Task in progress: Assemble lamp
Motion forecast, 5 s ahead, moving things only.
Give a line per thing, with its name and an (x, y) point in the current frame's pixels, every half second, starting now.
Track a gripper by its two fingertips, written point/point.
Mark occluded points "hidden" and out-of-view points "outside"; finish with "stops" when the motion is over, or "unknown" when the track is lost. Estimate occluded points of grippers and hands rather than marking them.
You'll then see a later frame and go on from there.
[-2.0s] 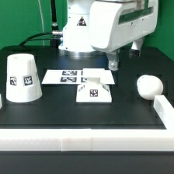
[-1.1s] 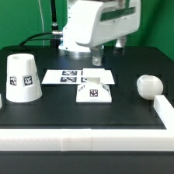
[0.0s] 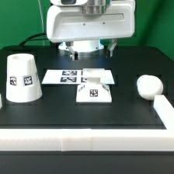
white square lamp base: (94, 88) (94, 88) (94, 88) (94, 88) (96, 89) (107, 97) (127, 113) (140, 118) (143, 119) (144, 120) (144, 120)
robot gripper: (76, 60)/(108, 57) (76, 63)/(109, 64) (77, 75)/(109, 76) (81, 77)/(107, 77) (83, 79)/(109, 78) (92, 87)/(120, 86) (111, 102)/(143, 100) (123, 107)/(158, 103) (122, 106)/(163, 102) (122, 92)/(161, 89) (130, 82)/(167, 79)

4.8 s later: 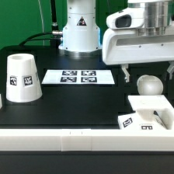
white lamp bulb: (150, 87) (150, 87) (150, 87) (150, 87) (150, 87) (149, 87) (148, 87) (148, 78) (147, 64) (149, 45) (150, 41)
robot gripper: (130, 82)/(167, 80) (130, 81)/(167, 79) (133, 79)/(168, 78) (135, 79)/(170, 78) (135, 83)/(169, 82) (134, 88)/(168, 87) (135, 89)/(164, 88) (135, 82)/(162, 81) (134, 72)/(162, 69) (134, 53)/(166, 49) (135, 46)/(168, 43)

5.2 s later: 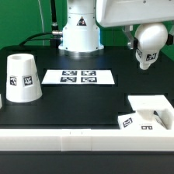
white lamp bulb: (150, 43) (149, 43) (150, 54) (151, 65) (152, 66) (153, 66) (150, 73) (149, 77) stops
robot gripper: (135, 48)/(168, 45) (135, 43)/(169, 40) (137, 53)/(170, 49) (138, 63)/(171, 58) (139, 63)/(172, 59) (141, 64)/(172, 59) (138, 70)/(169, 67) (137, 75)/(169, 72) (135, 71)/(170, 68) (136, 57)/(170, 55) (138, 64)/(172, 60)

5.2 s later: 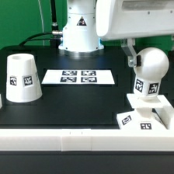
white square lamp base: (143, 117) (143, 117) (144, 117) (144, 118) (145, 118) (146, 118) stops
robot gripper: (139, 66)/(172, 61) (136, 73)/(169, 65) (135, 73)/(169, 66) (133, 72)/(168, 67) (134, 71)/(168, 69) (135, 70)/(168, 72) (137, 68)/(166, 74) (139, 68)/(163, 76) (136, 68)/(166, 76) (131, 70)/(172, 74) (131, 70)/(172, 67)

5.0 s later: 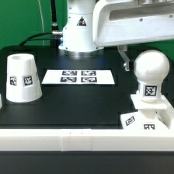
white square lamp base: (147, 118) (147, 118) (147, 118) (147, 118) (147, 119) (147, 119) (147, 117) (147, 115) (147, 115) (147, 116) (148, 119)
robot gripper: (131, 70)/(172, 67) (139, 73)/(166, 67) (146, 75)/(159, 67) (153, 77)/(151, 67) (156, 76)/(149, 68) (153, 77)/(151, 68) (146, 74)/(163, 69) (139, 73)/(170, 70) (133, 73)/(170, 71) (132, 72)/(168, 74) (134, 72)/(164, 77)

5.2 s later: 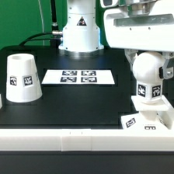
robot gripper: (135, 72)/(162, 79) (135, 74)/(166, 76) (135, 76)/(170, 74) (135, 78)/(172, 71) (140, 79)/(170, 69) (147, 79)/(160, 68) (155, 81)/(148, 69) (159, 83)/(143, 69) (155, 82)/(148, 70) (148, 81)/(156, 71) (141, 81)/(165, 71)

